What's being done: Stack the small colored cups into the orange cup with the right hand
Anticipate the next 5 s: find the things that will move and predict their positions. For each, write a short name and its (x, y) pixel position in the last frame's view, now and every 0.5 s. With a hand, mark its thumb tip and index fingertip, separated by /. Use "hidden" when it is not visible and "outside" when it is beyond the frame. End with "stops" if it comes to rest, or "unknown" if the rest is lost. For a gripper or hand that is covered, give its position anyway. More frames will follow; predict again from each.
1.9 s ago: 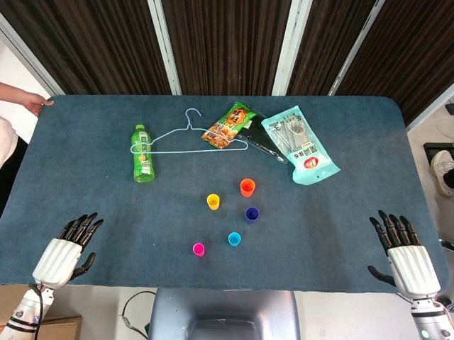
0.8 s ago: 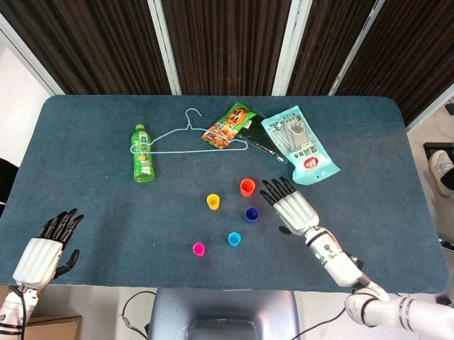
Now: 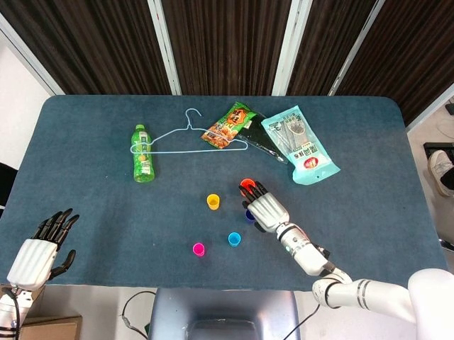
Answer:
dark blue cup: (252, 215) (253, 211) (250, 181) hidden hidden (248, 186) (248, 186) hidden (248, 186) stops
yellow cup: (214, 202) (214, 202) (214, 202) (214, 202) (214, 202) (214, 202) (212, 201) (236, 182) (248, 181) (248, 185) (248, 186)
right robot hand: (255, 224)/(243, 203) (255, 218)/(246, 198) (250, 190)/(245, 168) (247, 197)/(237, 169) (233, 208)/(217, 177) (216, 211)/(207, 189) (213, 208)/(206, 188) (236, 189)/(231, 168) (248, 189)/(243, 168) (247, 197)/(236, 168) (245, 237)/(225, 212)

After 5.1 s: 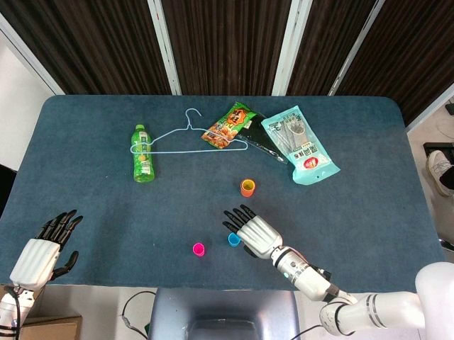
light blue cup: (234, 239) (234, 239) (239, 204) (249, 182) (252, 180) (248, 183) (248, 186) (248, 186) (248, 186) (248, 186) hidden
pink cup: (199, 249) (199, 249) (199, 249) (199, 249) (199, 249) (199, 249) (199, 249) (199, 249) (199, 250) (205, 235) (231, 185)
right robot hand: (245, 246)/(223, 223) (239, 245)/(227, 228) (242, 211)/(235, 192) (250, 189)/(246, 170) (255, 188)/(251, 167) (255, 193)/(248, 169) (230, 237)/(209, 209) (212, 254)/(196, 235) (205, 256)/(193, 238) (208, 242)/(198, 224) (233, 192)/(228, 172)

